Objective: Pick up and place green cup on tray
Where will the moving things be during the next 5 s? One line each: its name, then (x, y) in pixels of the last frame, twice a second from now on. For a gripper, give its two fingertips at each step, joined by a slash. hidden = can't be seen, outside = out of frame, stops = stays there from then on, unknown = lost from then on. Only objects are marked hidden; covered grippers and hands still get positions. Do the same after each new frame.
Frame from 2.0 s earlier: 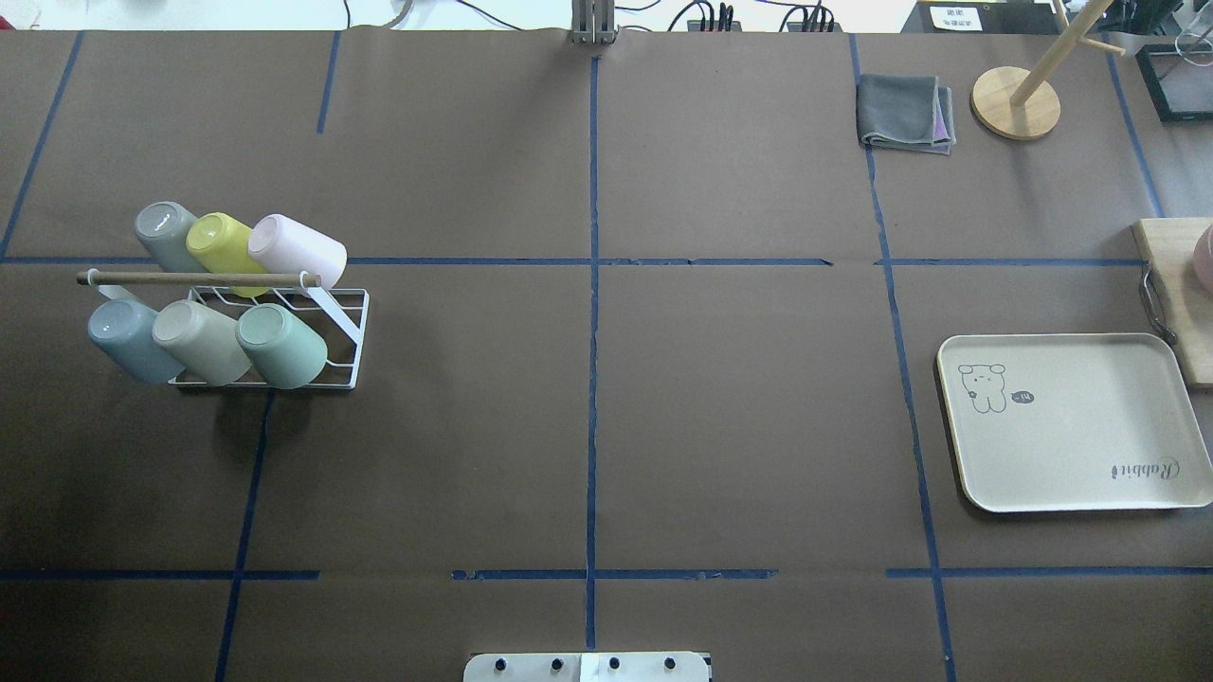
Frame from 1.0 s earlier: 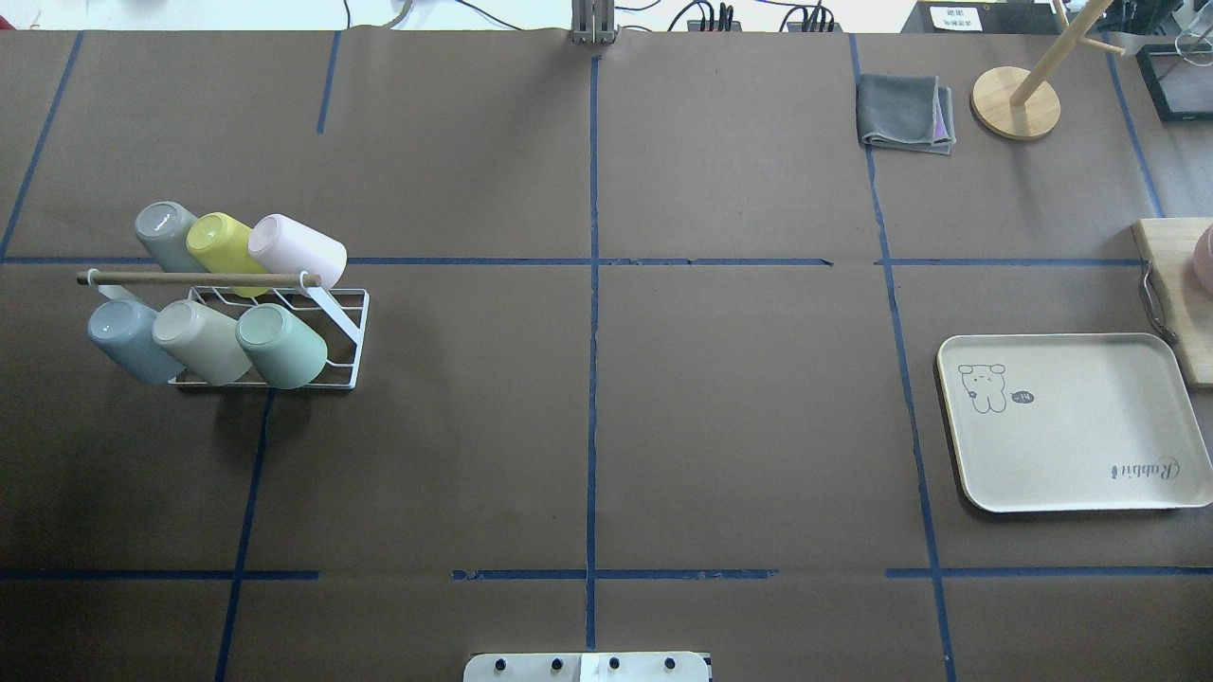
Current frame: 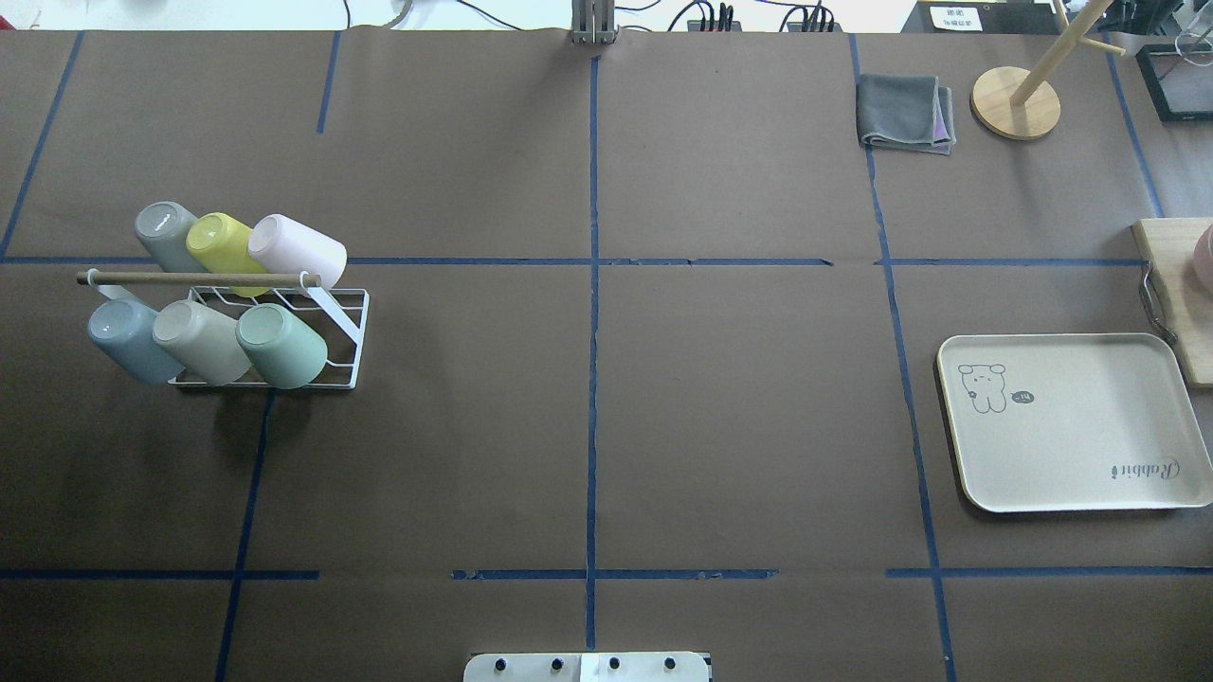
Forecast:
robot's right gripper: outside outside (1207, 300)/outside (1144, 343)/(1209, 350) (1146, 383)/(1211, 389) (1155, 403)/outside (1159, 412)/outside (1171, 420)/(1208, 425) (1176, 423)/(1204, 427) (1182, 425)/(1197, 427) (1181, 422)/(1186, 423)

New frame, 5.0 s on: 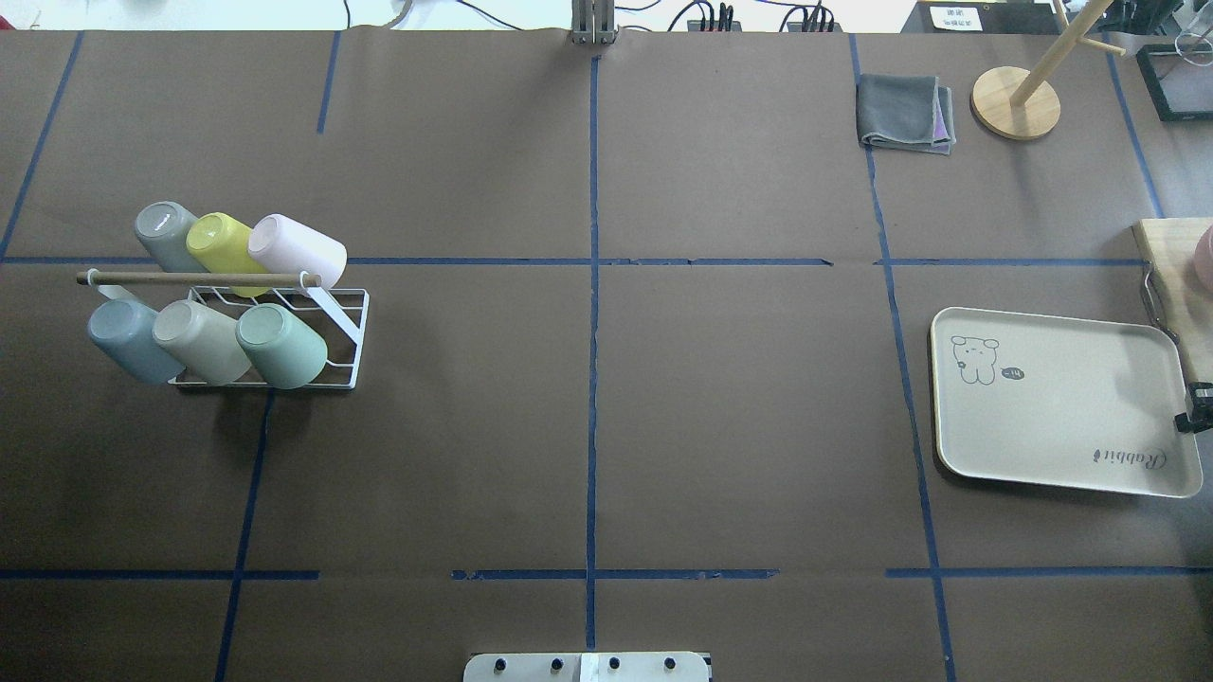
cream rabbit tray: (1063, 402) (1017, 375) (931, 341) (772, 324) (657, 359) (591, 382) (582, 391) stops
robot's left gripper: outside outside outside outside outside outside outside outside outside/(31, 139) outside/(53, 208) (24, 122)/(38, 230)
robot's right gripper: (1180, 422)/(1185, 423) (1153, 396)/(1157, 396) (1078, 338)/(1081, 339) (896, 325)/(899, 326) (769, 364)/(772, 365) (722, 382)/(725, 382) (710, 386)/(724, 387) (700, 354)/(752, 361) (744, 286)/(810, 301) (846, 266)/(914, 276) (952, 280)/(1022, 281)

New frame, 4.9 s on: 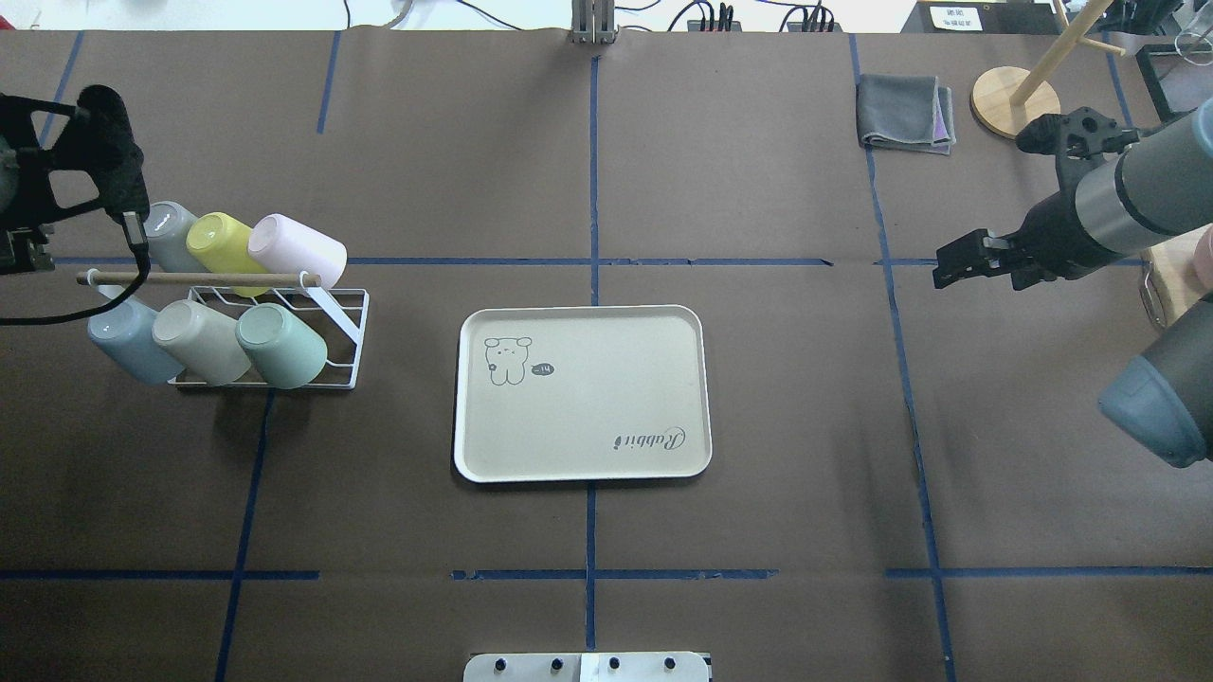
robot's left gripper: (8, 116)/(39, 223) (121, 173)/(92, 269) (228, 254)/(167, 324) (275, 301)/(196, 351) (303, 327)/(223, 367) (335, 334)/(258, 371) (330, 334)/(256, 372) (318, 328)/(246, 367) (310, 316)/(239, 355) stops
robot's right gripper: (931, 277)/(1000, 280) (1008, 287)/(1079, 282) (1046, 292)/(1118, 285) (1049, 301)/(1120, 294) stops

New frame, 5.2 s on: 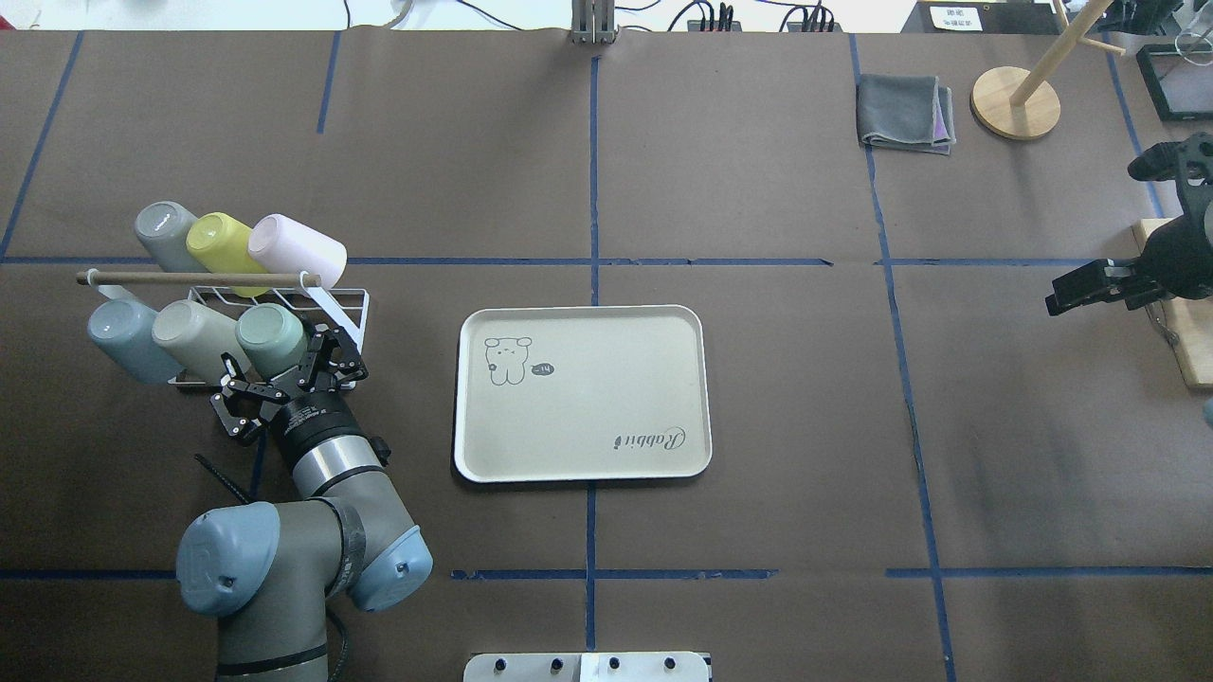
green cup: (277, 345) (273, 346) (275, 345) (270, 338) (262, 329) (255, 323) (245, 312) (228, 293) (198, 264) (161, 231) (153, 201)
robot's left gripper: (302, 316)/(232, 353) (302, 319)/(238, 352) (299, 318)/(245, 347) (295, 312)/(241, 342) (292, 303)/(238, 334) (285, 298)/(230, 330) (276, 288)/(221, 321) (261, 269)/(206, 304) (236, 241)/(181, 279) (202, 207)/(147, 251) (182, 163)/(147, 225)

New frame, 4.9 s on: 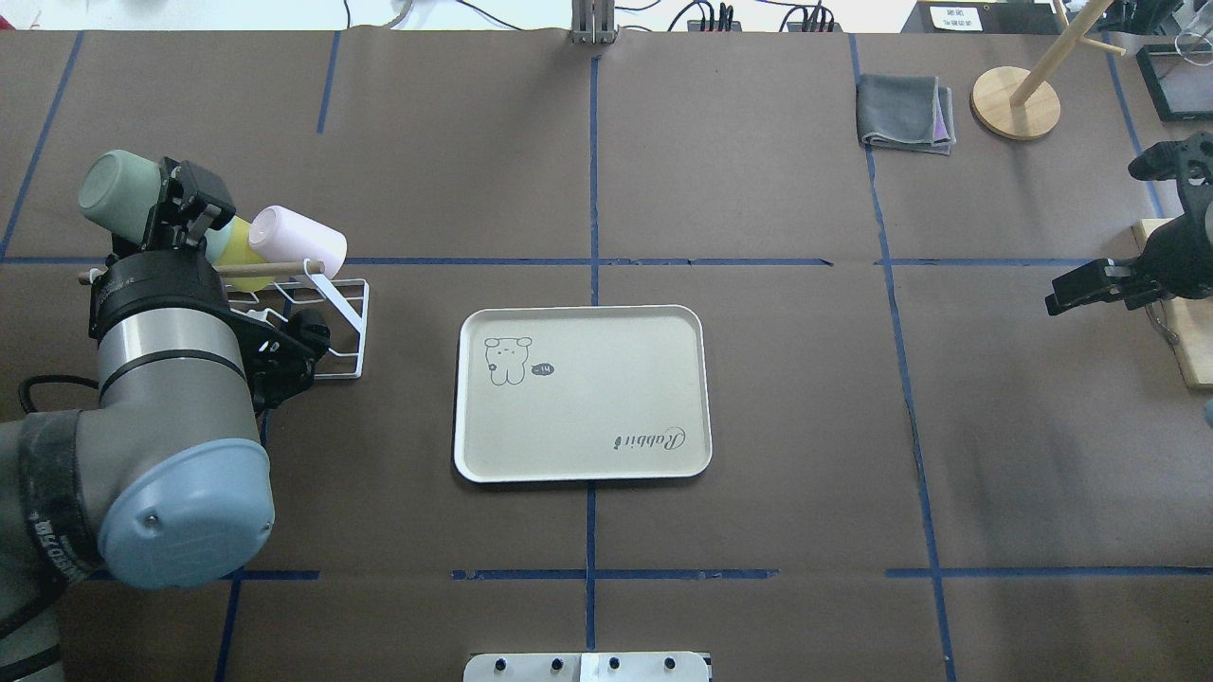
green cup: (127, 197) (231, 213) (330, 216) (430, 229) (500, 253) (544, 274) (570, 295) (582, 311) (588, 321) stops
robot's left gripper: (176, 168)/(132, 225) (226, 171)/(230, 243) (318, 188)/(359, 251) (407, 205)/(462, 255) (475, 246)/(530, 282) (527, 265)/(577, 300) (557, 288)/(603, 321) (568, 304)/(610, 335) (574, 312)/(615, 344) (569, 317)/(610, 349) (568, 318)/(608, 351)

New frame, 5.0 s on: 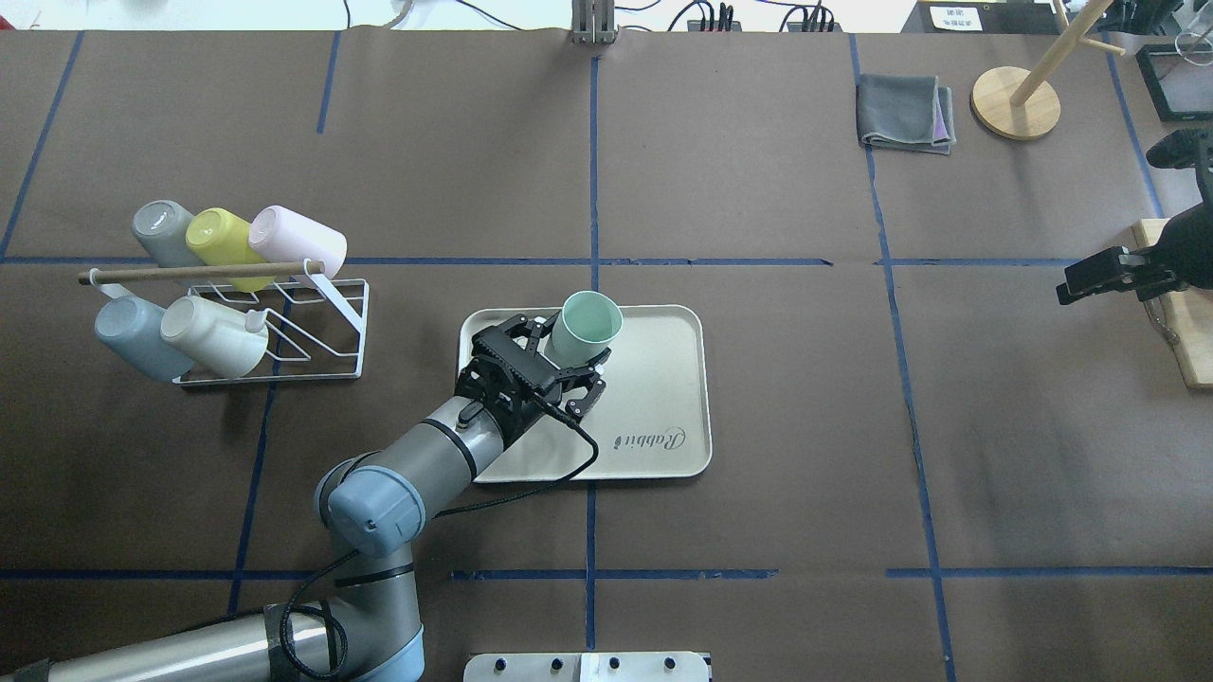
robot's left gripper: (568, 318)/(608, 351) (569, 318)/(609, 352) (567, 318)/(609, 353) (566, 316)/(611, 354) (562, 314)/(615, 358) (571, 300)/(629, 348) (567, 233)/(638, 290) (411, 112)/(482, 167) (94, 25)/(172, 64) outside outside
robot's right gripper: (1064, 295)/(1135, 292) (1064, 295)/(1135, 292) (1064, 295)/(1135, 292) (1064, 295)/(1135, 292) (1064, 295)/(1135, 292) (1064, 295)/(1135, 292) (1068, 291)/(1139, 289) (1083, 280)/(1154, 279) (1130, 254)/(1200, 255) outside outside

